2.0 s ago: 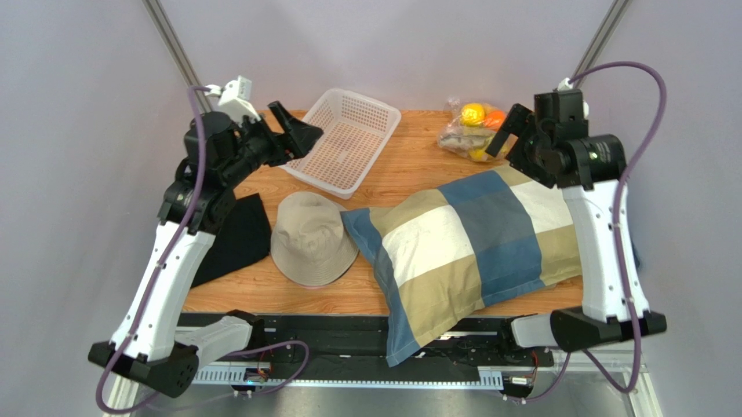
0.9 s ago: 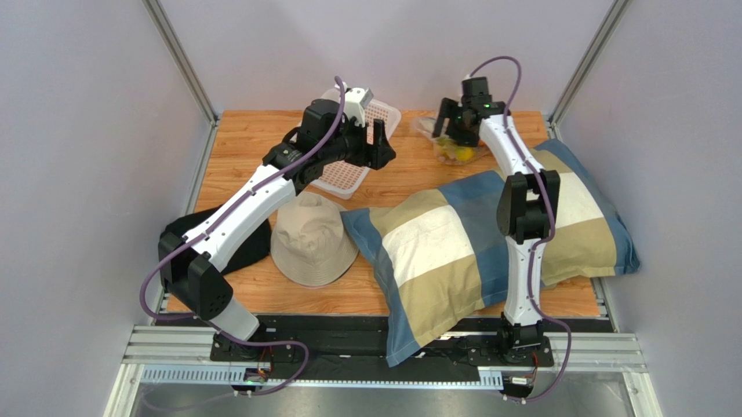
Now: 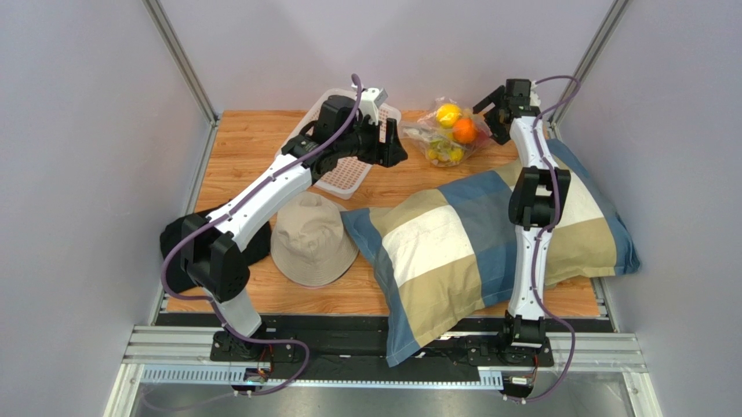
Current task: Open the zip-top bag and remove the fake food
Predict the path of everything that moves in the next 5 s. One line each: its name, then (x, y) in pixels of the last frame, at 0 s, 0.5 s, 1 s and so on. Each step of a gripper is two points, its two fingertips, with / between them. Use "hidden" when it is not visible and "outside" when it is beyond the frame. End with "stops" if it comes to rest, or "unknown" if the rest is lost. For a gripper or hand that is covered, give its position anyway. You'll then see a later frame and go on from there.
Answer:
clear zip-top bag: (445, 134) (442, 134) (444, 134) (441, 135) (436, 141) (436, 141) (437, 139) (437, 140) (436, 141) (425, 148) (418, 152)
small yellow-orange fake fruit: hidden hidden hidden (441, 101) (435, 109) (430, 114) (428, 115) (427, 117) (430, 120) (422, 128) (419, 131)
yellow fake lemon: (449, 115) (442, 115) (439, 116) (434, 120) (426, 133) (422, 137) (422, 137) (422, 139) (422, 143) (416, 147) (414, 150)
pink fake peach: (480, 132) (474, 130) (472, 122) (462, 113) (454, 117) (455, 120) (454, 119) (453, 118) (455, 118) hidden hidden
fake orange: (464, 131) (461, 128) (458, 127) (432, 144) (416, 165) (421, 170) (427, 171) (430, 172) (432, 175) (428, 178) (426, 178)
yellow fake bananas: (444, 153) (444, 150) (449, 153) (449, 153) (446, 156) (451, 155) (455, 153) (456, 154) (454, 156) (438, 158) (422, 158)
grey fake fish: (430, 136) (427, 137) (431, 145) (436, 161) (438, 170) (438, 166) (437, 163) (436, 163) (428, 168) (413, 178) (407, 182)
robot's left gripper: (384, 150)/(406, 155) (387, 151)/(408, 155) (385, 148)/(406, 151) (418, 121)/(442, 133) (422, 130)/(442, 144) (375, 97)/(391, 96) (384, 118)/(395, 118) (397, 117)/(400, 118) (402, 119)/(402, 119) (412, 122)/(412, 122) (416, 122)/(416, 122)
robot's right gripper: (478, 113)/(494, 135) (474, 120)/(487, 141) (471, 115)/(481, 132) (465, 75)/(481, 95) (451, 103)/(470, 118) (445, 106)/(459, 110) (448, 105)/(458, 106) (447, 105)/(457, 108) (449, 102)/(460, 105) (455, 86)/(483, 80) (412, 148)/(438, 132)

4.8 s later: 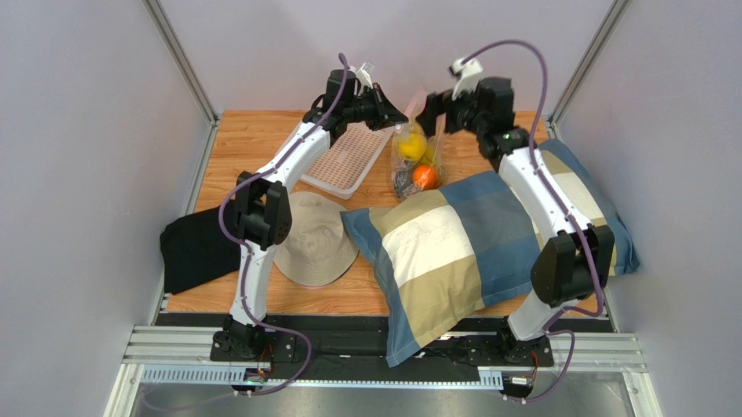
yellow fake lemon: (412, 147) (416, 153) (415, 152) (416, 152) (416, 152) (416, 152) (417, 152) (418, 155) (420, 160) stops
yellow fake bananas: (427, 158) (416, 159) (409, 156) stops
robot's left gripper: (408, 120)/(408, 120) (419, 127)/(419, 127) (418, 126)/(418, 126) (418, 130)/(420, 127) (416, 132)/(423, 123) (414, 135)/(420, 127) (417, 135)/(420, 131) (421, 128)/(421, 128) (419, 117)/(419, 117) (403, 90)/(403, 90) (410, 83)/(410, 83)
robot's right gripper: (418, 118)/(447, 107) (411, 138)/(432, 124) (410, 148)/(427, 138) (420, 136)/(420, 136) (421, 137)/(421, 137) (420, 137)/(420, 137) (420, 137)/(420, 137) (421, 141)/(421, 141) (424, 147)/(424, 147) (425, 153)/(425, 153) (423, 158)/(428, 154)

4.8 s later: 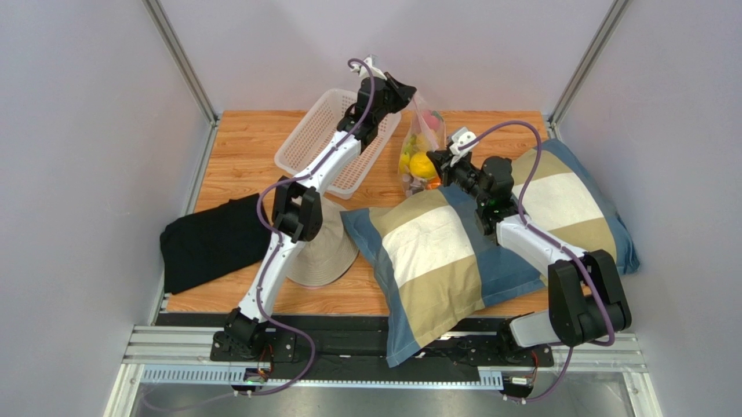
small yellow-orange fake fruit: (425, 139) (423, 139) (429, 147) (429, 149) (429, 149) (429, 149) (433, 150) (435, 148) (425, 145) (415, 147) (413, 152)
robot's left gripper: (410, 87)/(410, 87) (404, 85)/(404, 85) (435, 87)/(435, 87) (431, 91)/(431, 91) (430, 92)/(430, 92) (430, 93)/(430, 93) (428, 96)/(432, 95) (418, 85)/(419, 85) (427, 121)/(428, 121) (407, 135)/(426, 131) (401, 146)/(422, 145)
robot's right gripper: (426, 153)/(426, 153) (421, 142)/(452, 135) (424, 120)/(438, 120) (427, 137)/(445, 136) (428, 141)/(445, 141) (430, 139)/(444, 139) (432, 143)/(432, 143) (433, 127)/(433, 127) (431, 113)/(431, 113) (421, 114)/(421, 114) (420, 115)/(420, 115)

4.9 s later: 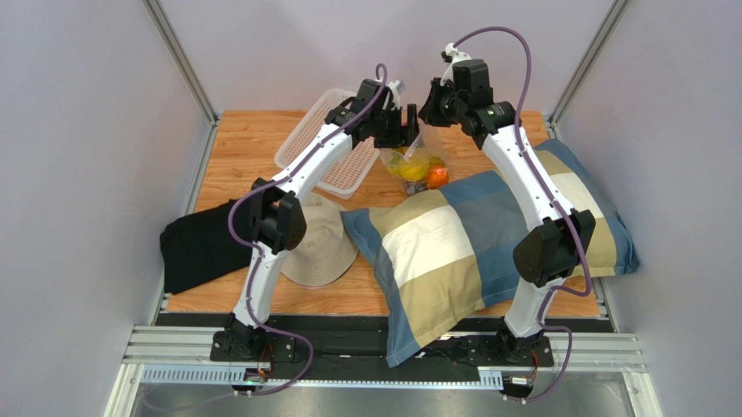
small yellow-orange fake fruit: (413, 152) (414, 151) (413, 151) (414, 153) (415, 156) (404, 151) (389, 128) (348, 150) (344, 176) (340, 182) (339, 182)
robot's left gripper: (400, 146)/(423, 145) (411, 142)/(416, 142) (406, 144)/(428, 140) (412, 142)/(429, 138) (410, 151)/(431, 148) (414, 149)/(425, 148) (374, 117)/(389, 115) (338, 158)/(354, 155) (328, 182)/(350, 180) (352, 149)/(365, 146) (424, 124)/(426, 124)
robot's right gripper: (420, 115)/(420, 115) (423, 120)/(423, 120) (422, 119)/(422, 119) (418, 121)/(418, 121) (418, 122)/(418, 122) (422, 129)/(422, 129) (439, 132)/(439, 132) (440, 133)/(440, 133) (438, 128)/(438, 128) stops

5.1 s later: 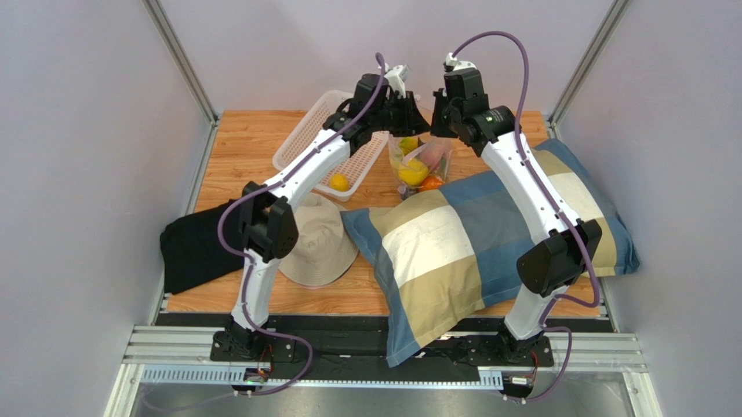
yellow fake lemon: (413, 171) (413, 172) (413, 175) (412, 175) (409, 175) (407, 156) (378, 118) (353, 152) (352, 166) stops
yellow fake bananas: (407, 149) (403, 158) (401, 165) (401, 166) (401, 166) (399, 165) stops
robot's left gripper: (427, 128)/(429, 127) (411, 147)/(424, 149) (399, 162)/(421, 170) (403, 165)/(425, 171) (407, 168)/(423, 173) (404, 148)/(422, 149) (372, 100)/(390, 97) (345, 149)/(363, 145) (341, 165)/(364, 161) (376, 117)/(380, 117) (430, 139)/(430, 139)

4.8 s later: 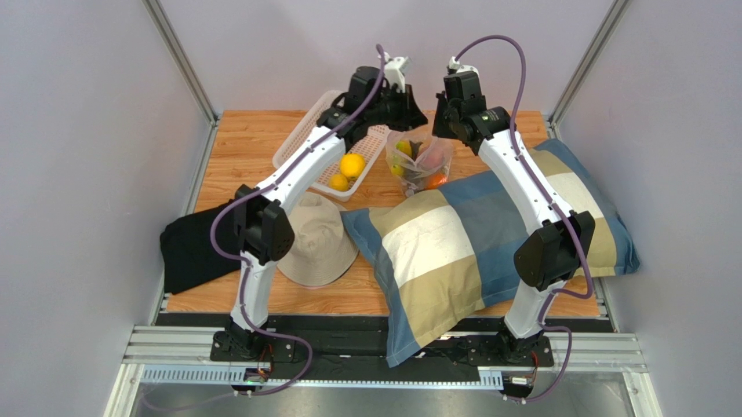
pink fake peach: (430, 158) (428, 160) (426, 161) (425, 160) (423, 157) (423, 128) (371, 126) (361, 142) (363, 150) (361, 150) hidden
robot's left gripper: (423, 119)/(423, 119) (413, 154)/(430, 155) (411, 153)/(436, 154) (415, 152)/(438, 153) (416, 152)/(435, 154) (410, 121)/(429, 122) (345, 107)/(362, 102) (355, 146)/(370, 140) (347, 143)/(369, 136) (411, 113)/(415, 113) (421, 141)/(433, 141)
robot's right gripper: (439, 128)/(439, 128) (433, 128)/(433, 128) (429, 130)/(429, 130) (429, 140)/(429, 140) (437, 140)/(437, 140) (450, 136)/(450, 136) (450, 137)/(450, 137) (450, 139)/(450, 139) (448, 140)/(448, 140) (445, 130)/(445, 130) (439, 129)/(439, 129)

